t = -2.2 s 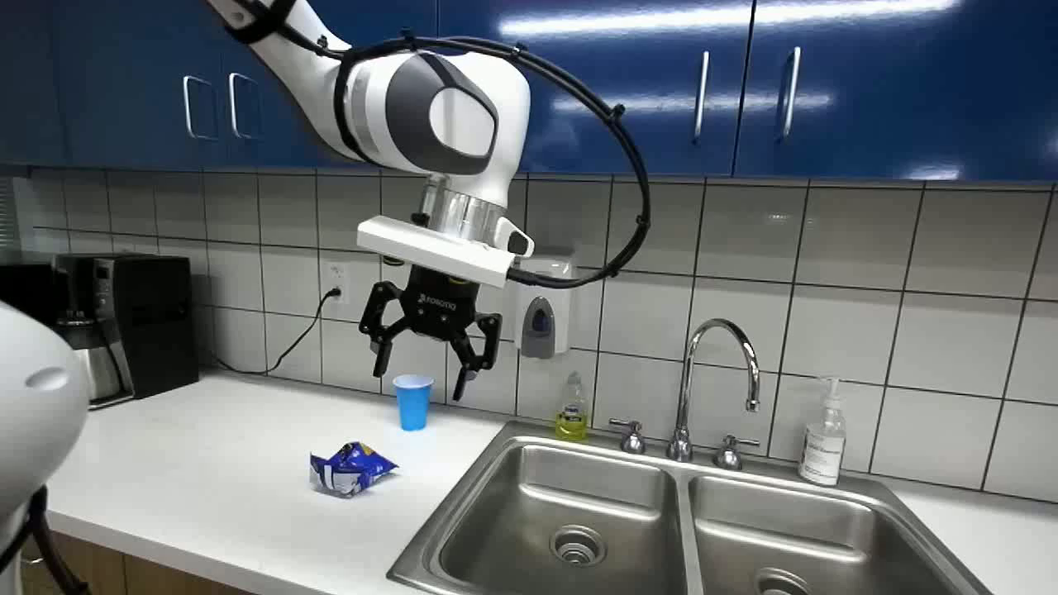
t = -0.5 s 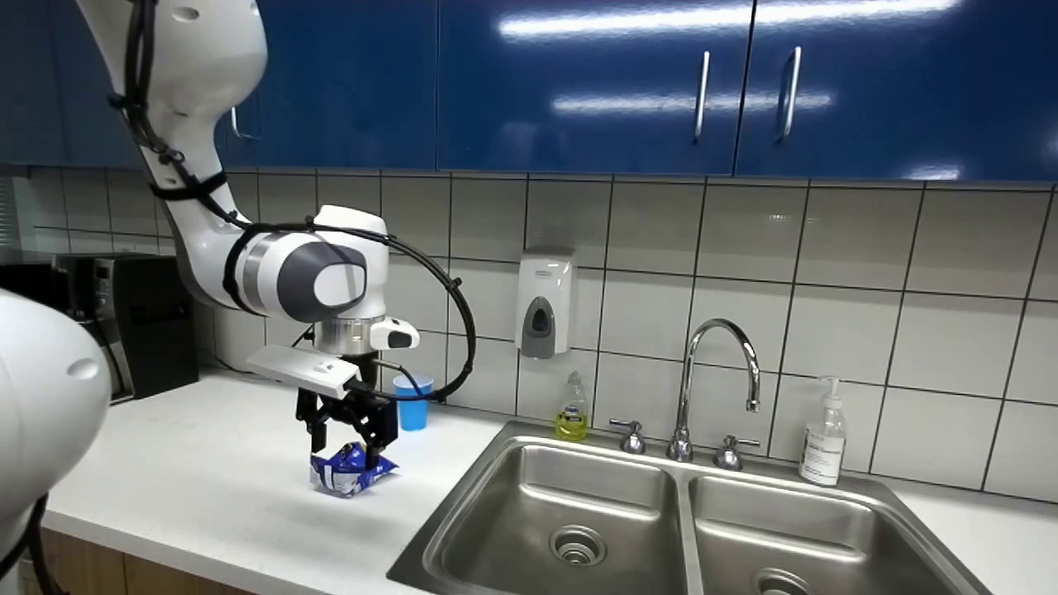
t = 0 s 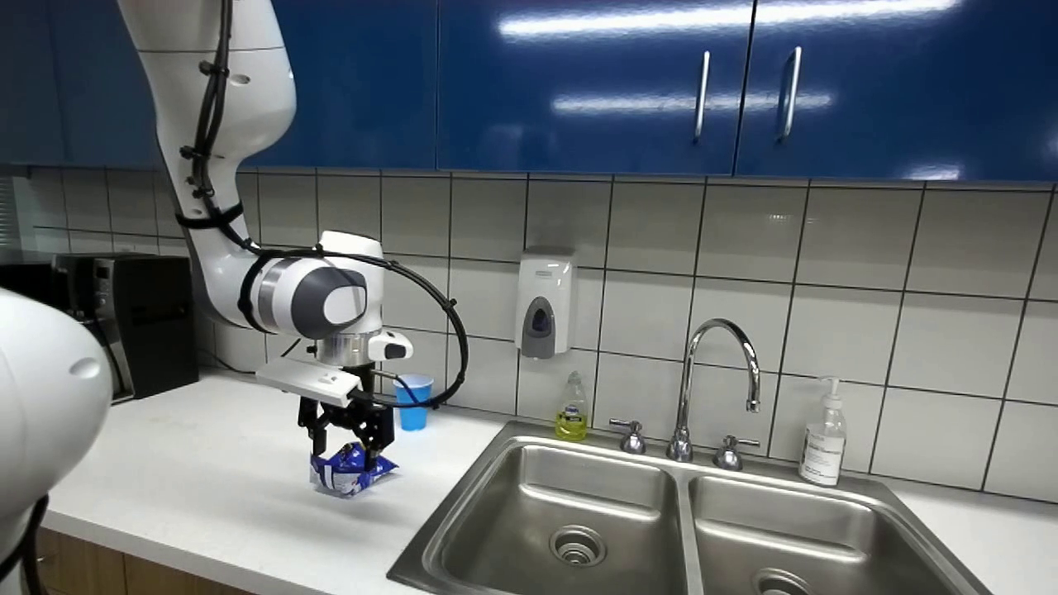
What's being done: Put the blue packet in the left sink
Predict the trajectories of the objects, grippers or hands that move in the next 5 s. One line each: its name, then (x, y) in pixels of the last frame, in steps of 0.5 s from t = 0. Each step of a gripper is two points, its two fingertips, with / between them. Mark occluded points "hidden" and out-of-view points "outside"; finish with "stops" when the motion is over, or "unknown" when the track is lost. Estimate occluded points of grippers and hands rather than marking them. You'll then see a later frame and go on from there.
gripper: (370, 467)/(321, 455) (370, 456)/(323, 445) (370, 454)/(324, 444) (378, 452)/(332, 443) (386, 446)/(339, 439) (379, 451)/(332, 444) (371, 454)/(325, 448) (368, 454)/(323, 448) (370, 454)/(327, 447) (362, 457)/(343, 454) (355, 456)/(355, 456)

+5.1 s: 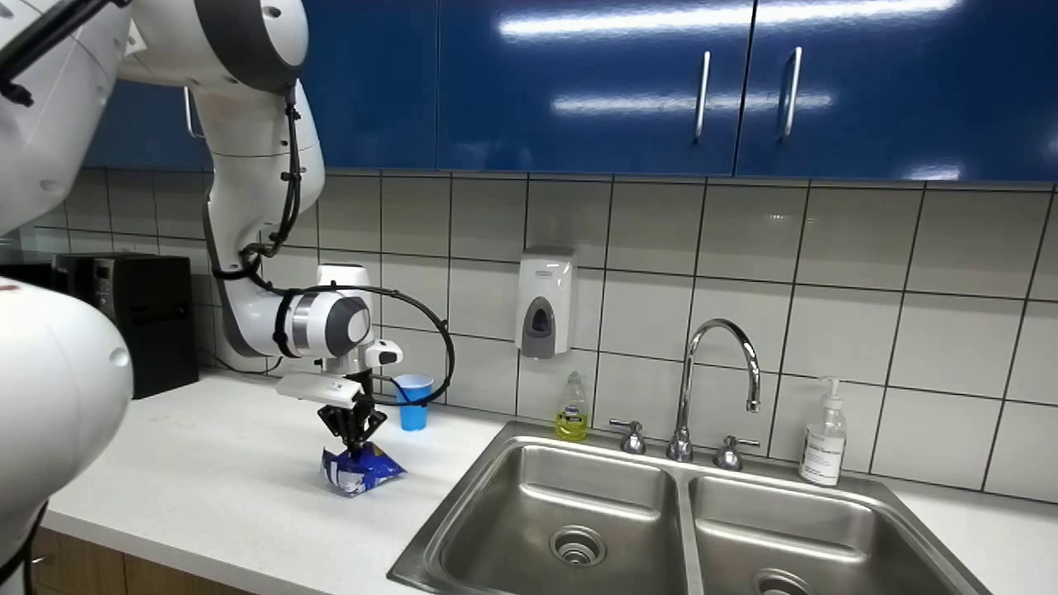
blue snack packet: (360, 469) (365, 451) (370, 431) (393, 419) (450, 417) (504, 431) (554, 452) (583, 494) (574, 529) (565, 559) (559, 572)
gripper: (355, 456)/(355, 456) (359, 454)/(358, 454) (366, 419)/(366, 419) (389, 407)/(388, 407) (443, 405)/(443, 405) (503, 414)/(503, 414) (550, 437)/(550, 437) (579, 482)/(579, 482) (575, 516)/(575, 516) (560, 547)/(560, 547) (556, 558)/(556, 557)

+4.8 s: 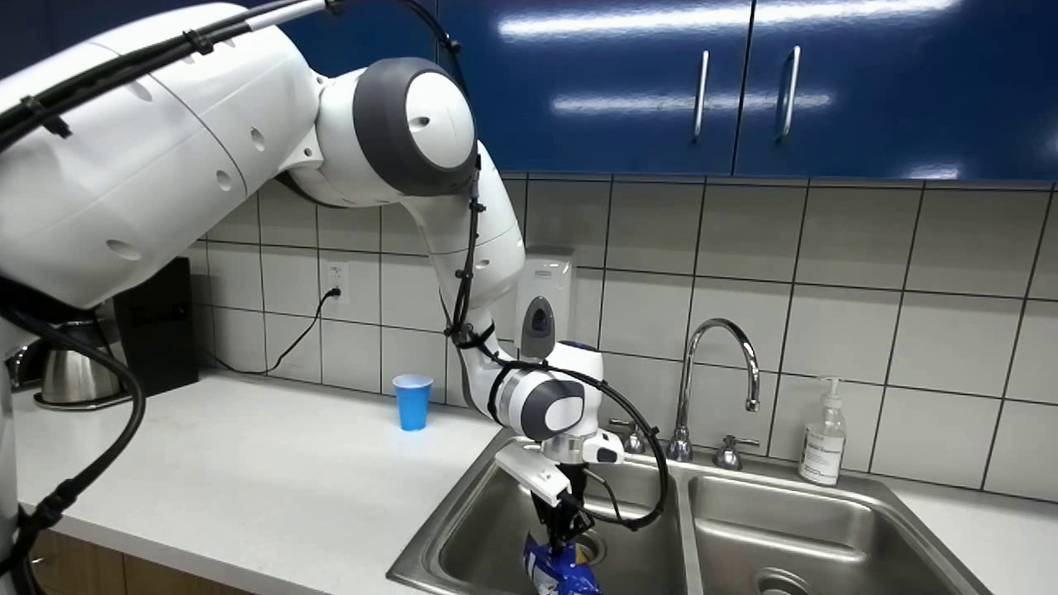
gripper: (557, 556)/(556, 556) (554, 561)/(553, 560) (550, 569)/(550, 569) (556, 568)/(542, 558) (563, 518)/(527, 497) (545, 466)/(506, 447) (487, 457)/(442, 442) (438, 457)/(386, 447) (411, 457)/(354, 449) (403, 457)/(344, 449) (403, 457)/(344, 449)

